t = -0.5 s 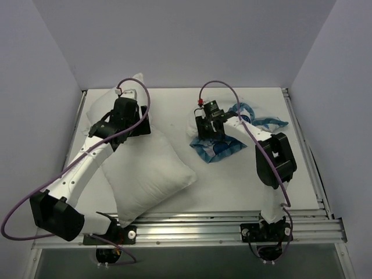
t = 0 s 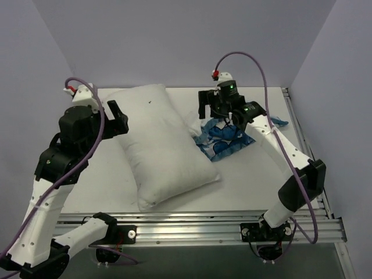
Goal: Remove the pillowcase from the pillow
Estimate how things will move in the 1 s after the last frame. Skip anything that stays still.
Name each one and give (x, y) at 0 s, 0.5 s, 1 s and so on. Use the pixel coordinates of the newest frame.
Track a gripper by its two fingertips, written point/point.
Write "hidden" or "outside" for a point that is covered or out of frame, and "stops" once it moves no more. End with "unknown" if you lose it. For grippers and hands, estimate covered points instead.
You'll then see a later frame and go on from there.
robot's left gripper: (102, 122)/(126, 118) (38, 151)/(66, 141) (29, 186)/(56, 173)
robot's right gripper: (200, 111)/(220, 109) (270, 98)/(298, 105) (298, 134)/(326, 144)

